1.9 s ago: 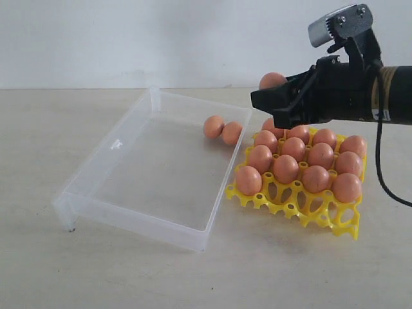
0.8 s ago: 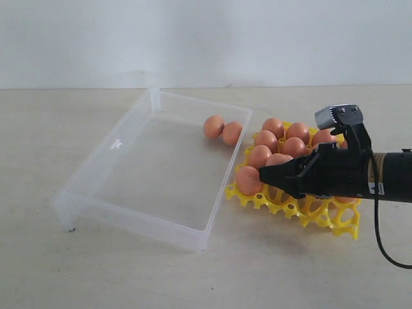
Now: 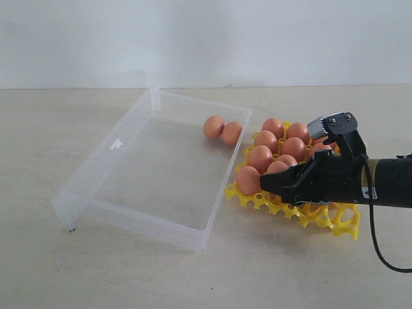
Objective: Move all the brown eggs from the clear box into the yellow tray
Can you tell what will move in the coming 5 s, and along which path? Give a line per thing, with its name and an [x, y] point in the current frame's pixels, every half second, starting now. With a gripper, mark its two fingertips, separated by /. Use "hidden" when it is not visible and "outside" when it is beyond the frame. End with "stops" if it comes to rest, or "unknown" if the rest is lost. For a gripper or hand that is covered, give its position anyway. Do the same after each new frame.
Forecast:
brown egg: [278, 176] [278, 177] [278, 184] [279, 191] stops
robot's right gripper: [262, 182]/[280, 175] [262, 182]/[280, 175] [259, 180]/[280, 172] [254, 86]/[277, 80] [166, 76]/[167, 75] [167, 84]/[167, 83] [173, 141]/[173, 141] [157, 113]/[199, 111] [173, 112]/[213, 118] [188, 115]/[226, 120] [196, 127]/[224, 135]

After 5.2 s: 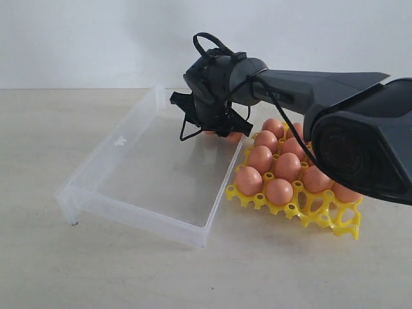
brown egg: [212, 125] hidden hidden [293, 61] [328, 30] [320, 139] [311, 176] [304, 186] [310, 201] stops
robot's right gripper: [203, 123]/[224, 132] [187, 130]/[210, 135] [125, 113]/[152, 104] [231, 87]/[261, 77] [344, 2]/[361, 13] [300, 168]/[308, 157] [296, 203]/[306, 186] [297, 203]/[307, 186] [295, 205]/[309, 183] [284, 124]/[289, 117] [167, 61]/[167, 61]

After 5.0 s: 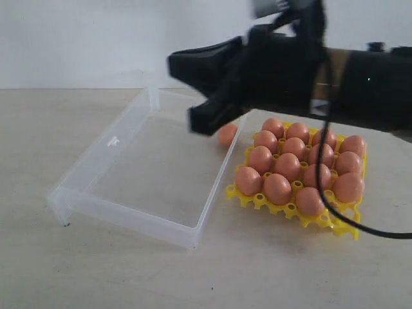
brown egg: [228, 135] [228, 135] [228, 135] [228, 135] [228, 135] [228, 134] [229, 130] [227, 131] [226, 131] hidden [99, 80]
clear plastic box: [154, 165] [154, 165] [154, 165] [154, 165] [154, 165] [155, 165] [156, 166] [161, 167] stops
robot's right gripper: [167, 61]/[167, 61] [157, 87]/[157, 87] [182, 133]/[182, 133] [168, 117]/[170, 117] [173, 114]/[205, 107] [194, 123]/[225, 124] [211, 120]/[239, 123] [216, 130]/[244, 132] [218, 134]/[241, 136] [158, 96]/[182, 86] [71, 104]/[99, 88]

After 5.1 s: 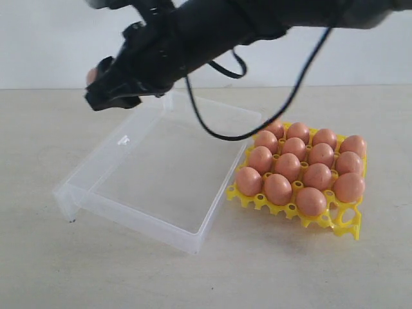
brown egg: [99, 80] [278, 83] [302, 70] [295, 85] [316, 176] [330, 195] [340, 200] [352, 193] [350, 194] [343, 194] [341, 199]
robot's right gripper: [84, 101]/[111, 87] [260, 79]/[280, 75] [270, 128]/[280, 131] [271, 98]/[281, 102] [302, 193]/[320, 186] [312, 184]/[332, 176] [324, 209]/[347, 200] [337, 202]/[362, 192] [334, 202]/[358, 191] [330, 205]/[354, 195] [330, 204]/[354, 194]

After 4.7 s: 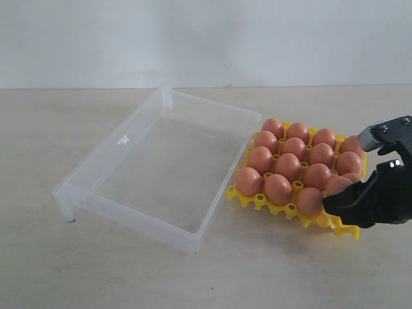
brown egg: [341, 192] [342, 204] [343, 210] stops
robot's right gripper: [326, 204]/[349, 194] [330, 204]/[354, 194] [327, 205]/[358, 193] [328, 199]/[356, 193] [354, 113]/[355, 113] outside outside outside outside outside outside

